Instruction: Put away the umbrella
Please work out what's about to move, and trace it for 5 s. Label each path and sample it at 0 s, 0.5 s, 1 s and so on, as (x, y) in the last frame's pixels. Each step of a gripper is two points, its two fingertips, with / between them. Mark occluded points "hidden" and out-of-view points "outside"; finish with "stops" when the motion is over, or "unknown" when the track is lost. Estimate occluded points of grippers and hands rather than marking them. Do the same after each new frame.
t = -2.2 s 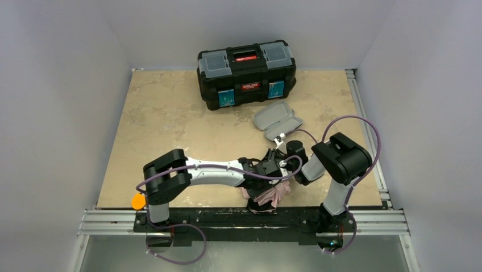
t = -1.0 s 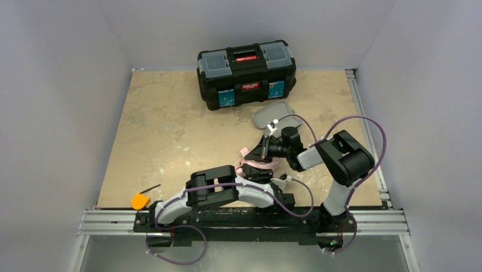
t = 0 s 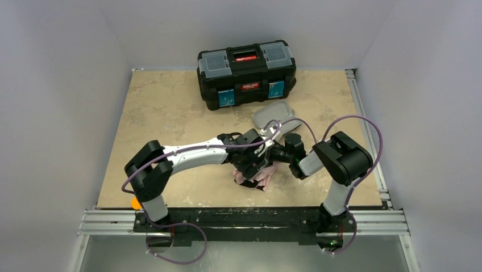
pink folded umbrella: (255, 173) (256, 173) (256, 163) (254, 162) (255, 167) (255, 168) (255, 172) (255, 172) (256, 171) (256, 167) (256, 164)
robot's left gripper: (238, 161)/(251, 176) (246, 172)/(247, 173) (246, 169)/(248, 172) (246, 165)/(247, 168) (247, 169)/(246, 177) (237, 154)/(250, 173) (238, 164)/(253, 180) (242, 166)/(257, 181) (247, 169)/(256, 177) (250, 170)/(252, 174) (247, 167)/(250, 171)

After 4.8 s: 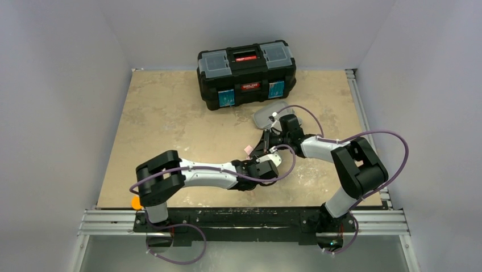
robot's left gripper: (248, 169)/(251, 172) (248, 166)/(250, 170) (249, 171)/(250, 173) (245, 174)/(250, 190) (233, 148)/(250, 163) (242, 165)/(256, 179) (252, 170)/(254, 172) (253, 170)/(256, 174) (251, 171)/(254, 175) (253, 172)/(256, 176) (254, 174)/(255, 178)
robot's right gripper: (251, 155)/(251, 155) (252, 153)/(253, 153) (254, 157)/(254, 157) (254, 159)/(254, 159) (254, 158)/(255, 159) (256, 158)/(256, 158) (256, 156)/(257, 157) (260, 157)/(260, 157) stops

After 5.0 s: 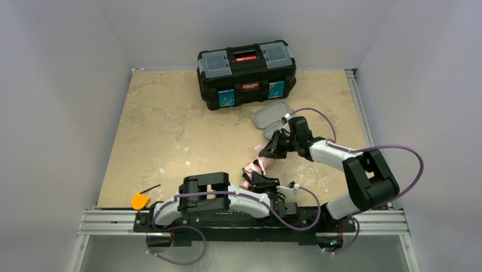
robot's left gripper: (254, 174)/(255, 178) (252, 177)/(253, 185) (242, 155)/(257, 172) (237, 154)/(255, 166) (244, 164)/(259, 174) (254, 169)/(257, 171) (253, 170)/(256, 175) (252, 175)/(253, 178) (255, 176)/(255, 180) (253, 177)/(254, 183) (243, 168)/(255, 186)

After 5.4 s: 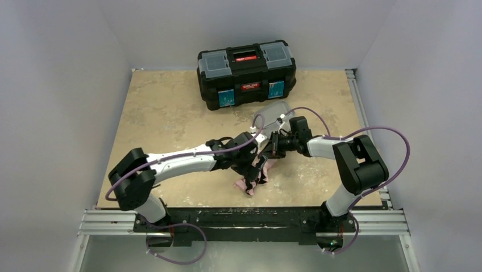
pink folded umbrella: (257, 173) (259, 172) (252, 164) (245, 164) stops
robot's left gripper: (240, 165)/(257, 177) (255, 175)/(259, 177) (238, 169)/(242, 174) (232, 169)/(235, 174) (233, 169)/(234, 174) (233, 170)/(234, 174) (233, 170)/(234, 174) (236, 170)/(237, 175) stops
robot's right gripper: (260, 157)/(261, 157) (261, 155)/(261, 155) (249, 154)/(250, 154) (242, 156)/(243, 156) (243, 157)/(243, 158) (243, 160)/(244, 160) (244, 159)/(246, 159) (249, 149)/(253, 149) (255, 142)/(264, 141) (257, 133)/(259, 133) (251, 148)/(251, 148)

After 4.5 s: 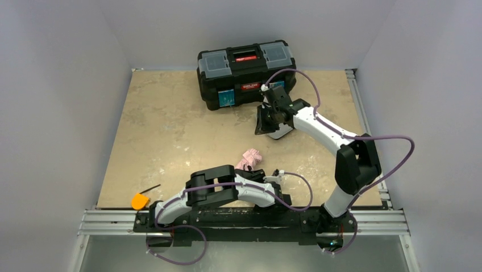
pink folded umbrella: (246, 165) (246, 166) (246, 167) (245, 169) (244, 169) (242, 171) (239, 174) (240, 174) (238, 172) (239, 169) (243, 163)
robot's left gripper: (236, 171)/(238, 176) (236, 171)/(238, 176) (236, 171)/(238, 176) (236, 171)/(238, 176) (236, 172)/(237, 177) (240, 173)/(250, 189) (216, 156)/(234, 167) (196, 159)/(215, 164) (197, 160)/(216, 165) (196, 164)/(215, 169) (195, 157)/(213, 163)
robot's right gripper: (257, 133)/(259, 133) (250, 148)/(251, 148) (251, 154)/(252, 154) (248, 157)/(249, 158) (243, 152)/(249, 152) (256, 130)/(276, 134) (256, 156)/(271, 167) (245, 158)/(258, 171) (244, 158)/(250, 166) (240, 155)/(245, 159) (241, 133)/(247, 132)

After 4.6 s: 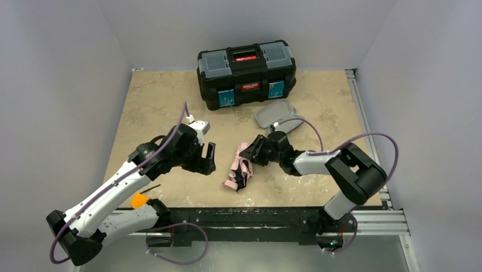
pink folded umbrella: (240, 168) (245, 161) (249, 155) (262, 128) (265, 113) (250, 123) (245, 123) (238, 122) hidden (234, 115) (237, 112)
robot's left gripper: (197, 162)/(215, 168) (194, 156)/(211, 162) (191, 158)/(208, 164) (194, 157)/(213, 161) (227, 131)/(242, 143) (237, 121)/(247, 139) (247, 128)/(248, 131) (231, 121)/(236, 125) (229, 115)/(235, 120) (233, 110)/(238, 116) (238, 112)/(243, 117)
robot's right gripper: (241, 154)/(247, 157) (240, 129)/(247, 126) (246, 146)/(254, 143) (253, 131)/(262, 129) (258, 111)/(264, 107) (250, 117)/(252, 110) (248, 116)/(249, 109) (256, 106)/(266, 99) (246, 95)/(260, 105) (243, 95)/(256, 108) (246, 109)/(251, 113)

